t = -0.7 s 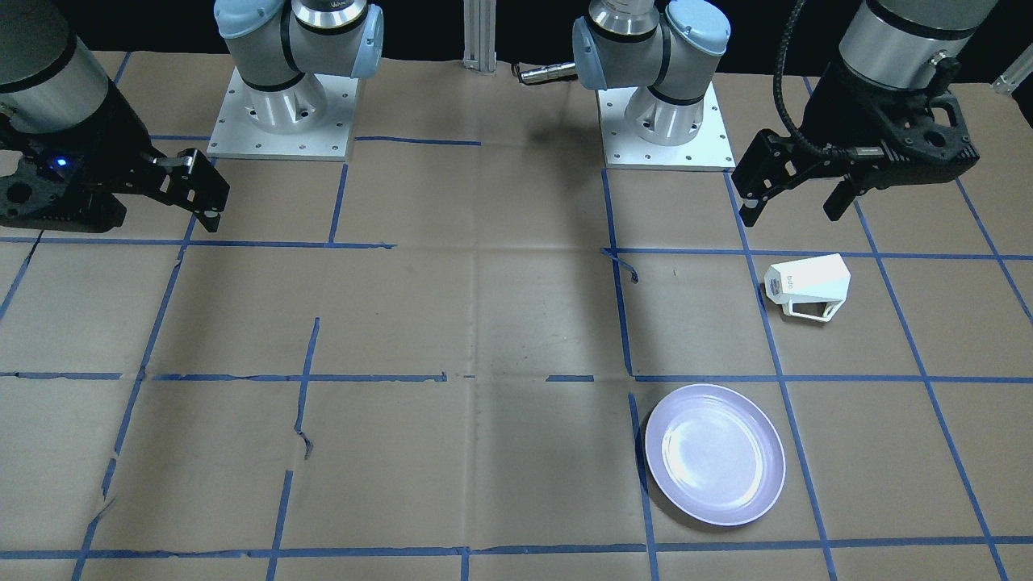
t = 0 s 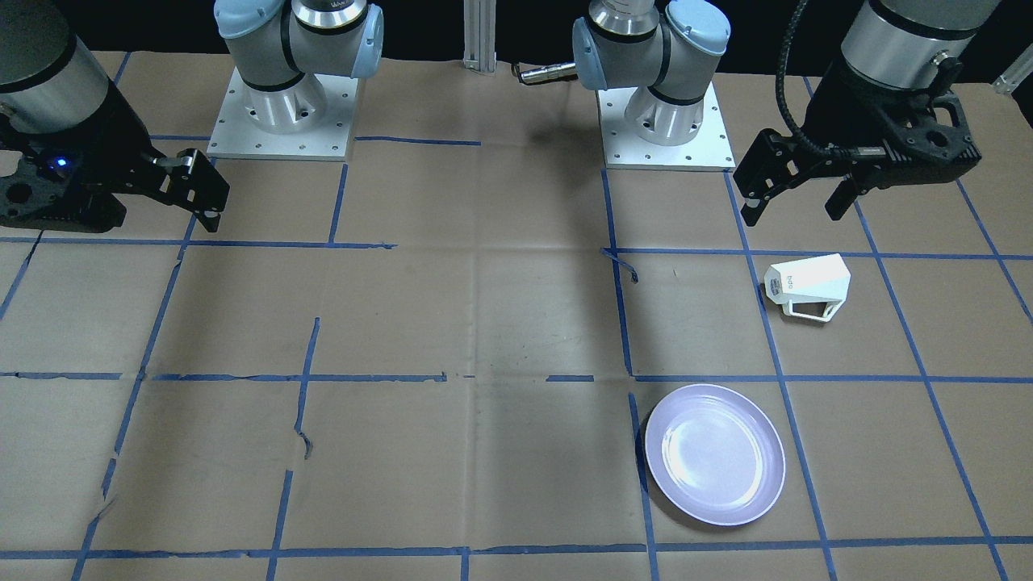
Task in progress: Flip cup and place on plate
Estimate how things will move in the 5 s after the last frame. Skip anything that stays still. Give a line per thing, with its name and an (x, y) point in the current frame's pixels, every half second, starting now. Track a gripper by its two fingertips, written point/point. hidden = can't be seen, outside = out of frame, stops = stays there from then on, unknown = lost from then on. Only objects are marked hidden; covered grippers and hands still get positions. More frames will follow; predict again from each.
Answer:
robot's left gripper: (826, 217)/(749, 222) (892, 216)/(818, 221) (980, 198)/(916, 201) (990, 229)/(949, 224) (947, 270)/(927, 258) (901, 280)/(896, 260) (871, 279)/(873, 256) (848, 275)/(854, 252) (838, 275)/(846, 252) (828, 271)/(831, 259) (829, 268)/(830, 267)

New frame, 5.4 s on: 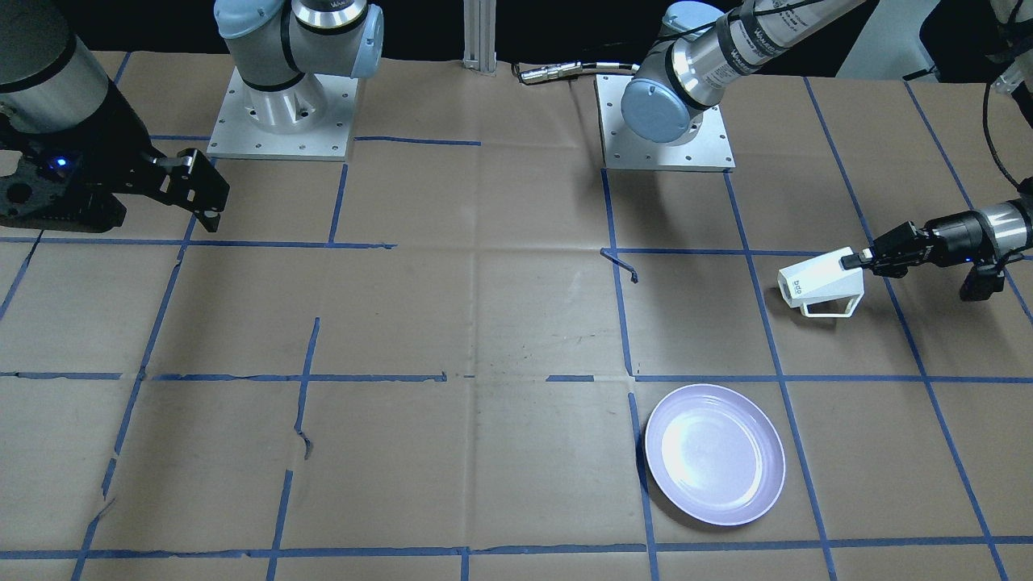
white faceted cup with handle: (823, 282) (832, 293) (841, 303) (822, 351) (798, 405) (766, 432) (731, 443) (712, 435) stops
robot's left gripper: (841, 265)/(841, 264) (852, 256)/(852, 255) (848, 282)/(847, 281) (813, 328)/(810, 327) (778, 374)/(775, 373) (745, 407)/(743, 406) (709, 419)/(707, 417) (710, 417)/(699, 411) (737, 424)/(682, 395) (759, 376)/(688, 345) (757, 281)/(679, 266)

